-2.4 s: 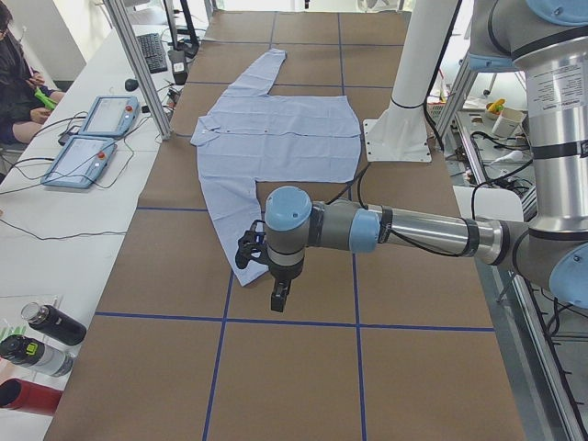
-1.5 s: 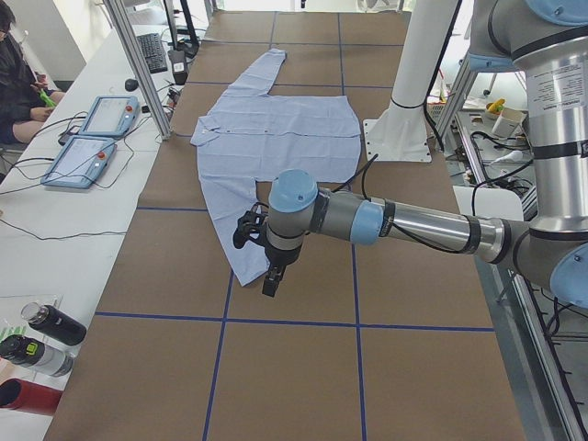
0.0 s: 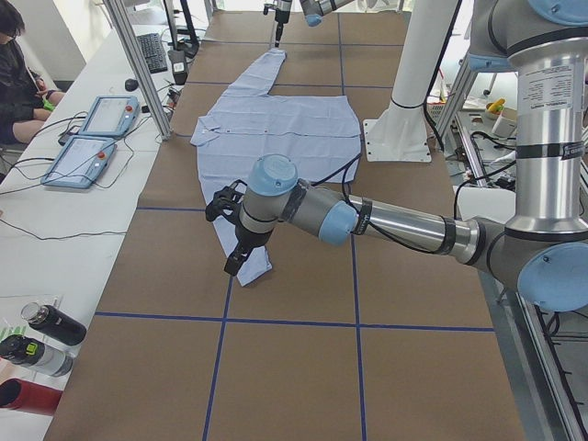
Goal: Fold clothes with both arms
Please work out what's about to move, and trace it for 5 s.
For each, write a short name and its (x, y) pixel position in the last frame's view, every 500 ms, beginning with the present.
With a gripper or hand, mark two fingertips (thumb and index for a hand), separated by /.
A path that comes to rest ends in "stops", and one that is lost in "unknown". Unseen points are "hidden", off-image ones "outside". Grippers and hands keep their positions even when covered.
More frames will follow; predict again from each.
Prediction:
hand on the left: (49, 110)/(52, 114) (49, 110)/(52, 114) (48, 107)/(52, 111) (46, 96)/(49, 102) (44, 86)/(46, 94) stops
hand on the right: (46, 93)/(48, 100) (46, 93)/(48, 100) (48, 93)/(50, 99) (54, 92)/(57, 97) (59, 92)/(65, 95) stops
robot's right gripper: (276, 49)/(277, 43) (277, 53)/(279, 48) (280, 54)/(282, 50) (282, 55)/(284, 50) (281, 56)/(282, 53) (276, 55)/(277, 54) (258, 67)/(259, 66) (250, 100)/(251, 98) (250, 128)/(250, 126) (249, 140)/(250, 137) (245, 147)/(246, 133)

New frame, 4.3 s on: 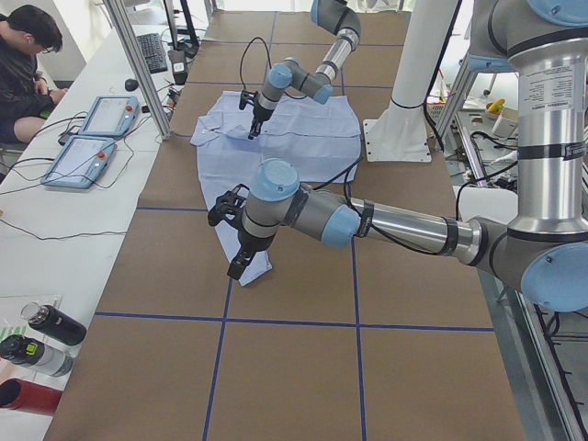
green-handled stick: (37, 81) (37, 81) (37, 81) (37, 81) (37, 81) (38, 85) (40, 94) (42, 103) stops
hand on the left: (45, 84)/(47, 93) (45, 84)/(47, 93) (45, 84)/(47, 93) (45, 84)/(47, 92) (45, 84)/(48, 92) (49, 84)/(52, 91) (56, 84)/(61, 90) (62, 84)/(70, 88) stops
hand on the right: (62, 91)/(67, 94) (62, 91)/(67, 94) (62, 91)/(67, 93) (62, 90)/(68, 92) (62, 89)/(69, 91) (58, 86)/(64, 90) (50, 83)/(55, 87) (41, 80)/(46, 85) stops
robot's left gripper: (236, 275)/(255, 248) (237, 275)/(255, 249) (234, 277)/(253, 250) (221, 280)/(237, 252) (232, 279)/(245, 254) (247, 283)/(255, 258) (258, 278)/(262, 254) (260, 271)/(261, 253) (261, 260)/(261, 260) (262, 232)/(262, 232) (250, 172)/(250, 171)
robot's right gripper: (250, 137)/(251, 135) (245, 146)/(246, 135) (241, 142)/(243, 128) (241, 107)/(241, 94) (256, 66)/(254, 56) (266, 49)/(263, 39) stops

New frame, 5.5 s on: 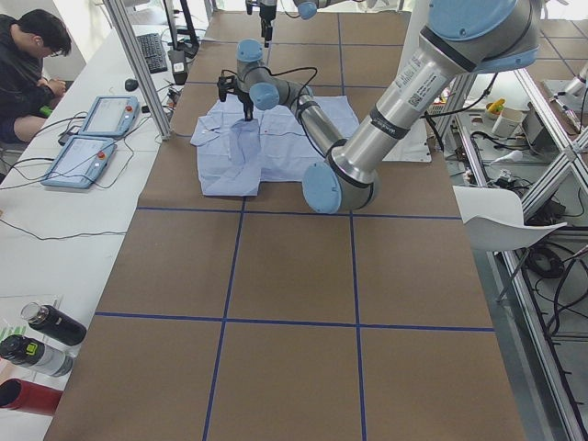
green-handled stick: (42, 103) (53, 91) (64, 79) (68, 72) (64, 71) (61, 70) (52, 62) (46, 53) (54, 51) (63, 50) (64, 50)
hand on the left: (60, 83)/(65, 89) (53, 89)/(60, 96) (47, 95)/(54, 104) (46, 99)/(53, 107) (51, 99)/(57, 106) (57, 100)/(61, 105) (50, 97)/(55, 102) (44, 96)/(49, 100) (49, 100)/(54, 104) (53, 105)/(58, 107) outside
hand on the right: (44, 80)/(48, 85) (51, 81)/(51, 87) (57, 83)/(55, 90) (61, 84)/(58, 91) (63, 85)/(60, 91) (64, 85)/(61, 91) (63, 87)/(61, 94) (62, 89)/(61, 96) outside outside outside
robot's left gripper: (249, 124)/(249, 123) (244, 95)/(244, 95) (244, 82)/(244, 82) (255, 92)/(253, 88) (266, 95)/(264, 88) (272, 113)/(270, 95) (289, 138)/(291, 119) (310, 165)/(312, 145) (335, 178)/(335, 160) (343, 179)/(343, 166) (344, 184)/(343, 172)
robot's right gripper: (266, 47)/(263, 38) (266, 47)/(263, 38) (266, 47)/(263, 38) (266, 48)/(263, 38) (266, 48)/(263, 38) (271, 57)/(271, 49) (302, 71)/(305, 63) (326, 81)/(328, 73) stops

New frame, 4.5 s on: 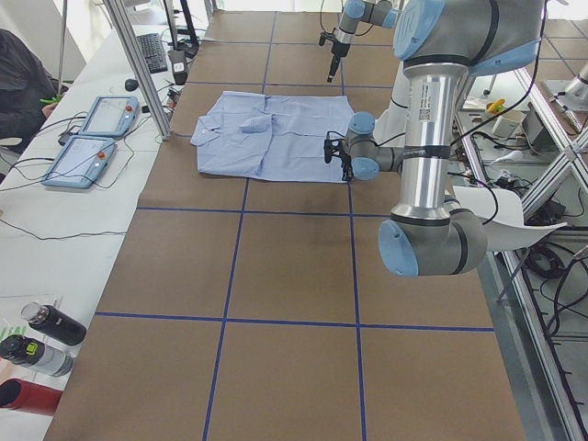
green-handled stick: (62, 50) (64, 50) (65, 51) (70, 51) (77, 51) (85, 51) hidden hidden hidden hidden (86, 58)
hand on the left: (53, 105)/(58, 107) outside outside outside outside outside outside outside (60, 90)/(66, 94) (60, 86)/(68, 91) (61, 82)/(69, 87)
robot's left gripper: (343, 179)/(342, 166) (344, 184)/(343, 172) (345, 183)/(344, 175) (348, 182)/(348, 176) (349, 181)/(349, 177) (349, 179)/(349, 178) (349, 175)/(349, 175) stops
robot's right gripper: (328, 82)/(330, 74) (328, 82)/(330, 74) (328, 82)/(330, 74) (328, 82)/(330, 74) (328, 81)/(330, 73) (331, 77)/(332, 70) (333, 80)/(337, 75) (337, 87)/(340, 85) (340, 94)/(343, 92) (343, 97)/(345, 95) (344, 97)/(345, 96)

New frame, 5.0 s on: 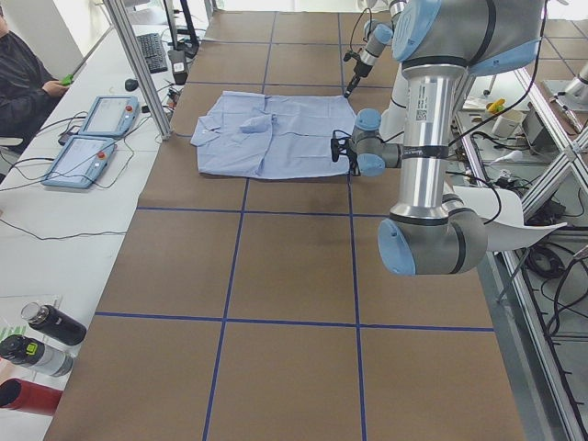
light blue shirt: (277, 136) (282, 132) (287, 129) (283, 134) (278, 138) (270, 137) (269, 139) stops
green-handled stick: (86, 58) (86, 58) (85, 57) (71, 41) (60, 31) (56, 31) (37, 39) (16, 47) stops
hand on the left: (61, 82)/(69, 87) (60, 81)/(68, 87) (59, 80)/(68, 86) (51, 77)/(58, 82) (43, 72)/(49, 77) (38, 66)/(43, 71) (35, 65)/(42, 71) (33, 64)/(42, 72) (32, 60)/(42, 67) (33, 56)/(42, 60) (33, 52)/(42, 54)
robot's left gripper: (350, 172)/(350, 172) (354, 160)/(354, 160) (376, 124)/(376, 124) (350, 135)/(350, 135) (290, 136)/(290, 136) (259, 147)/(259, 146) (244, 165)/(244, 164) (240, 172)/(240, 171) (244, 167)/(248, 155) (268, 173)/(274, 153) (295, 180)/(298, 161)
robot's right gripper: (345, 97)/(345, 96) (346, 90)/(346, 90) (353, 65)/(353, 65) (325, 66)/(325, 66) (282, 69)/(282, 69) (259, 70)/(259, 70) (249, 86)/(249, 85) (247, 91)/(247, 91) (241, 86)/(245, 81) (240, 75)/(244, 66) (240, 74)/(244, 66)

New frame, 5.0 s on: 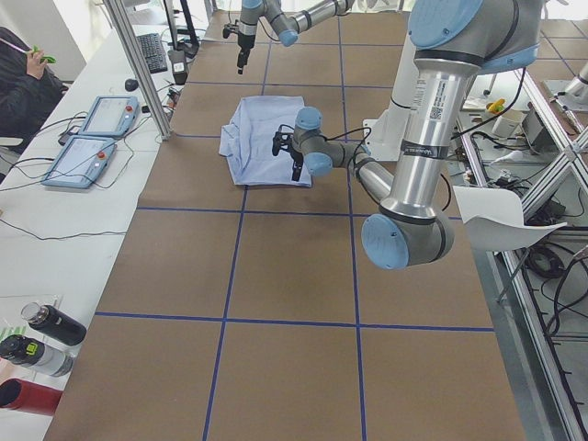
light blue shirt: (268, 141) (268, 141) (268, 141) (268, 141) (267, 142) (264, 145) (257, 151) (251, 158) (241, 167) stops
hand on the left: (33, 51)/(42, 53) (30, 51)/(40, 54) (29, 52)/(39, 56) (32, 56)/(42, 62) (34, 58)/(44, 63) (36, 59)/(46, 63) (38, 62)/(48, 66) stops
robot's left gripper: (295, 180)/(299, 161) (296, 186)/(299, 170) (301, 185)/(303, 173) (306, 184)/(307, 174) (306, 180)/(306, 180) (296, 186)/(296, 186) (256, 197)/(256, 197) (209, 205)/(209, 205) (184, 205)/(185, 204) (170, 213)/(181, 199) (179, 216)/(192, 198)
robot's right gripper: (240, 74)/(244, 66) (240, 74)/(244, 65) (240, 74)/(244, 66) (240, 74)/(244, 65) (240, 74)/(244, 66) (240, 74)/(244, 66) (241, 76)/(245, 67) (241, 76)/(245, 68) (240, 76)/(244, 68) (241, 84)/(246, 76) (248, 104)/(255, 94)

